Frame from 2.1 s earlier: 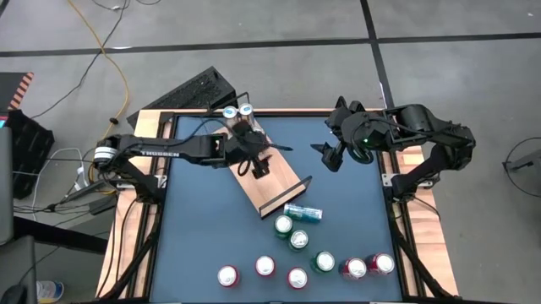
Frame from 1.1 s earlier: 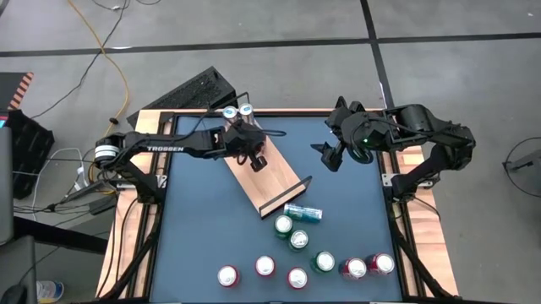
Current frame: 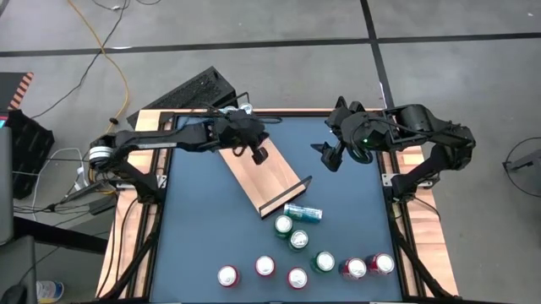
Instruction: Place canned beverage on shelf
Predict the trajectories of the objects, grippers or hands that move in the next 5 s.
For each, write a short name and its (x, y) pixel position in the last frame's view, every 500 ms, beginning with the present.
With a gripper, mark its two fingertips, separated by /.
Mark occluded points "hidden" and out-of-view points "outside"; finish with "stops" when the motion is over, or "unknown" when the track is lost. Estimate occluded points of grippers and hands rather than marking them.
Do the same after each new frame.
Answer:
slim teal and silver can: (303, 213) (303, 213) (303, 213) (303, 213) (303, 213) (303, 213) (308, 214) (318, 210) (314, 197) (302, 181) (287, 173)
robot's left gripper: (268, 133)/(269, 133) (248, 132)/(249, 138) (246, 157)/(246, 173) (245, 159)/(245, 174) (244, 160)/(245, 174) (244, 159)/(245, 174) (243, 160)/(244, 175) (243, 160)/(244, 175) (255, 156)/(256, 172) (275, 161)/(274, 182) (270, 159)/(270, 181)
robot's right gripper: (312, 145)/(325, 124) (315, 150)/(326, 128) (324, 207)/(331, 185) (314, 216)/(320, 196) (311, 216)/(314, 197) (311, 222)/(313, 203) (317, 219)/(318, 212) (331, 216)/(333, 208) (331, 207)/(333, 199) (315, 187)/(317, 177) (299, 178)/(301, 169)

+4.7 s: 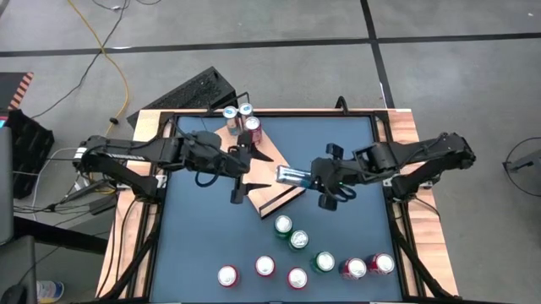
slim teal and silver can: (297, 177) (281, 171) (273, 165) (270, 166) (267, 167) (268, 165) (276, 156) (283, 148) (278, 173) (272, 176) (272, 177)
robot's left gripper: (274, 162)/(272, 185) (268, 152)/(268, 175) (259, 153)/(259, 174) (265, 157)/(265, 176) (259, 159)/(258, 178) (257, 162)/(257, 176) (259, 162)/(260, 176) (275, 148)/(276, 163) (275, 176)/(267, 191) (266, 174)/(256, 184) (265, 184)/(252, 188)
robot's right gripper: (309, 183)/(311, 174) (292, 174)/(293, 165) (285, 166)/(285, 156) (284, 165)/(284, 156) (281, 168)/(281, 158) (278, 170)/(278, 159) (285, 167)/(285, 150) (314, 149)/(318, 130) (317, 165)/(317, 141) (302, 180)/(302, 159) (302, 188)/(301, 165)

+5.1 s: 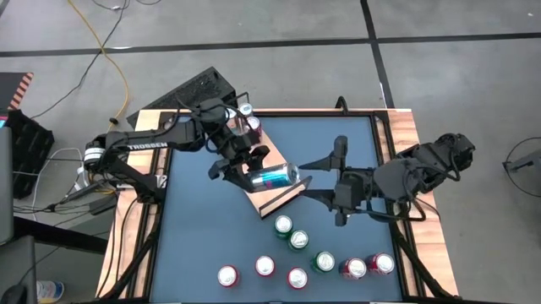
slim teal and silver can: (272, 177) (273, 183) (273, 190) (275, 193) (275, 188) (278, 189) (284, 167) (282, 159) hidden hidden hidden
robot's left gripper: (265, 184)/(253, 188) (264, 189)/(253, 191) (261, 200)/(250, 202) (262, 200)/(251, 201) (263, 197)/(253, 198) (264, 171)/(255, 171) (259, 150)/(253, 150) (251, 142)/(245, 145) (251, 142)/(247, 147) stops
robot's right gripper: (301, 188)/(300, 165) (300, 199)/(295, 182) (297, 193)/(290, 180) (289, 196)/(281, 184) (288, 193)/(282, 182) (293, 190)/(288, 177) (298, 170)/(293, 156) (291, 160)/(285, 148) (291, 168)/(284, 158) (288, 163)/(281, 153) (286, 166)/(279, 155)

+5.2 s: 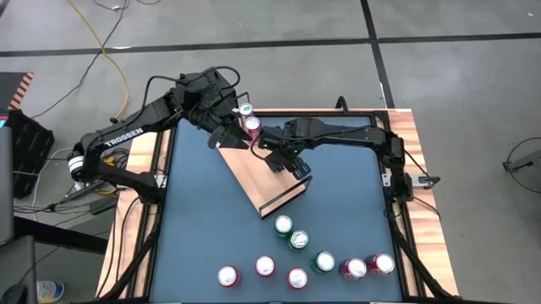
robot's left gripper: (252, 139)/(249, 144) (253, 139)/(249, 145) (253, 138)/(249, 145) (253, 139)/(249, 145) (253, 137)/(250, 144) (255, 137)/(259, 151) (270, 145)/(279, 160) (277, 148)/(287, 163) (280, 154)/(288, 169) (279, 156)/(287, 170) (284, 152)/(290, 168)
robot's right gripper: (286, 166)/(278, 154) (283, 169)/(276, 157) (283, 171)/(276, 158) (282, 172)/(276, 159) (281, 172)/(275, 154) (298, 155)/(295, 134) (321, 150)/(321, 127) (322, 161)/(320, 138) stops

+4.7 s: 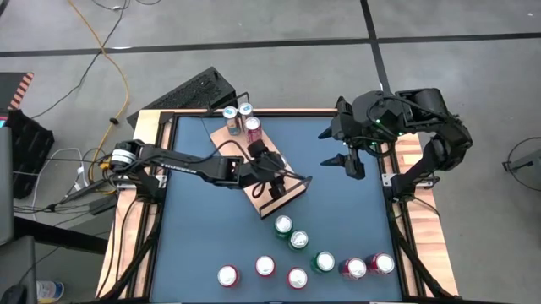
slim teal and silver can: (278, 169) (277, 167) (277, 167) (269, 171) (238, 169) (221, 156) (219, 139) (218, 134) stops
robot's left gripper: (281, 155)/(288, 170) (281, 150)/(288, 165) (278, 154)/(284, 167) (276, 159)/(281, 171) (234, 149)/(236, 163) (221, 140)/(223, 153) (220, 127)/(222, 138) (219, 120)/(220, 132) (222, 120)/(222, 132) (219, 118)/(221, 129) (219, 117)/(221, 130)
robot's right gripper: (321, 163)/(319, 140) (322, 164)/(320, 141) (323, 169)/(320, 145) (324, 169)/(321, 145) (326, 174)/(322, 150) (319, 169)/(317, 145) stops

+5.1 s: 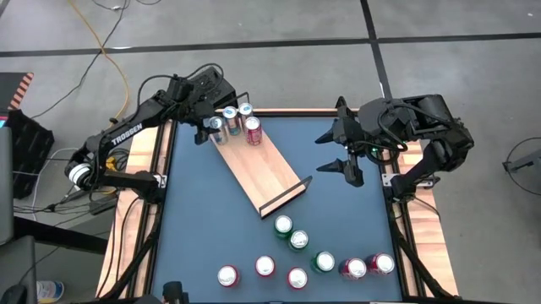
robot's left gripper: (219, 116)/(221, 130) (214, 107)/(218, 123) (211, 104)/(217, 120) (207, 110)/(212, 123) (217, 150)/(209, 164) (229, 202)/(216, 218) (246, 236)/(238, 256) (256, 260)/(247, 280) stops
robot's right gripper: (318, 168)/(316, 144) (318, 168)/(317, 145) (319, 169)/(317, 145) (319, 174)/(319, 151) (317, 229)/(321, 206) (339, 276)/(347, 254) (358, 283)/(367, 261) (355, 272)/(364, 249) (355, 270)/(364, 248) (358, 277)/(366, 254) (353, 273)/(361, 251)

